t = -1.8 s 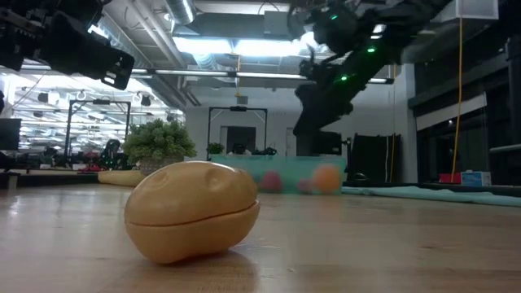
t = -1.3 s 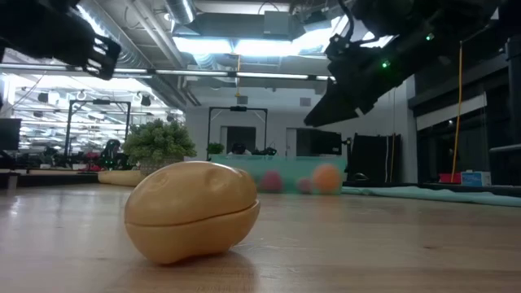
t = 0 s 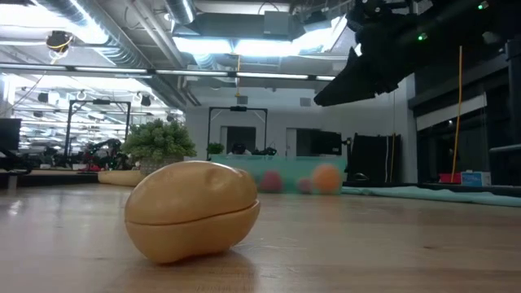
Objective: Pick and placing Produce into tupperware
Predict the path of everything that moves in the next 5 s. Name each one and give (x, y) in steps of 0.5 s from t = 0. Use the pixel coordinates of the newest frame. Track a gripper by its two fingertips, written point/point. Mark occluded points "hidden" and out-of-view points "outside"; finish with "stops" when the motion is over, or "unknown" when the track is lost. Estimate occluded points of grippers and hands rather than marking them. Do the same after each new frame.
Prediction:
robot's left gripper: outside outside (33, 29)/outside (102, 46)/(97, 29) (113, 47)/(101, 8) (122, 48)/outside (167, 23)/outside (197, 84)/outside (194, 114)/(222, 53) (188, 112)/(209, 49) (190, 127)/(219, 78)
robot's right gripper: (314, 101)/(320, 104) (326, 89)/(330, 94) (332, 82)/(335, 89) (331, 82)/(335, 89) (331, 82)/(335, 89) (331, 82)/(335, 89) (335, 82)/(338, 89) (348, 74)/(347, 83) (369, 62)/(362, 75) stops

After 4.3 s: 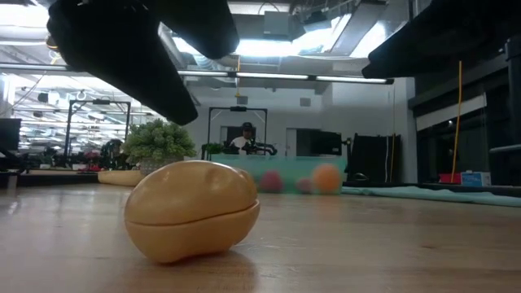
tan toy potato: (192, 212) (192, 212) (192, 212) (192, 212) (192, 212) (191, 210) (189, 208) (188, 176) (178, 46) hidden hidden
robot's left gripper: (188, 113)/(211, 49) (189, 113)/(213, 50) (184, 151)/(215, 114) (183, 195)/(215, 172) (185, 234)/(221, 233) (192, 232)/(232, 232) (193, 234)/(219, 235) (180, 218)/(195, 218) (184, 56)/(188, 32) outside outside
robot's right gripper: (370, 61)/(363, 75) (370, 61)/(363, 75) (370, 59)/(363, 74) (370, 59)/(363, 74) (370, 58)/(362, 73) (370, 58)/(363, 73) (370, 58)/(363, 73) (373, 59)/(364, 75) (372, 58)/(364, 74) (387, 14)/(377, 35) outside/(399, 9)

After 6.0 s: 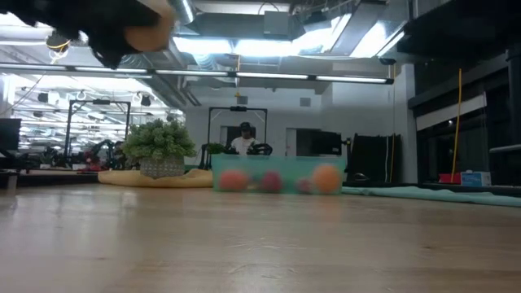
tan toy potato: (149, 24) (204, 61) (226, 84) (269, 97) (276, 102) (272, 105) (270, 118) (275, 140) (281, 155) (286, 151) (287, 157)
robot's left gripper: (166, 41)/(155, 21) (214, 72)/(214, 61) (234, 93)/(237, 85) (274, 103)/(279, 96) (284, 109)/(290, 102) (274, 115)/(279, 110) (271, 117)/(276, 112) (275, 149)/(281, 145) (283, 163)/(288, 158) (288, 158)/(293, 153) (287, 159)/(293, 153)
robot's right gripper: (406, 27)/(398, 44) (377, 52)/(381, 62) (364, 69)/(372, 75) (363, 70)/(371, 77) (361, 70)/(367, 77) (382, 45)/(369, 58) (374, 57)/(365, 67) (375, 59)/(365, 69) (376, 62)/(366, 71) stops

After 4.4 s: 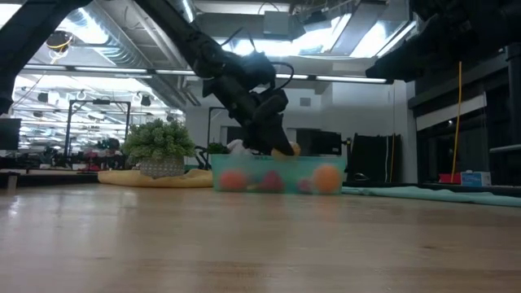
tan toy potato: (286, 151) (287, 151) (289, 181) stops
robot's left gripper: (287, 159)/(292, 154) (287, 159)/(293, 154) (289, 151)/(295, 144) (276, 87)/(274, 75) (192, 34)/(176, 16) (158, 54)/(140, 40) (155, 67)/(143, 55) (157, 73)/(146, 63) (155, 91)/(146, 82) stops
robot's right gripper: (376, 66)/(366, 74) (376, 66)/(366, 74) (376, 66)/(366, 74) (375, 50)/(367, 61) (386, 26)/(376, 39) (422, 36)/(409, 48) (413, 73)/(401, 83) (412, 79)/(400, 88) (409, 85)/(399, 93) (409, 86)/(399, 93) (412, 73)/(402, 82)

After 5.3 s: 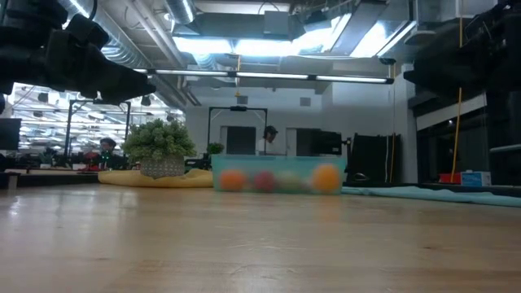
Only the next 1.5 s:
robot's right gripper: (414, 65)/(404, 77) (420, 65)/(406, 74) (427, 64)/(409, 74) (427, 64)/(409, 74)

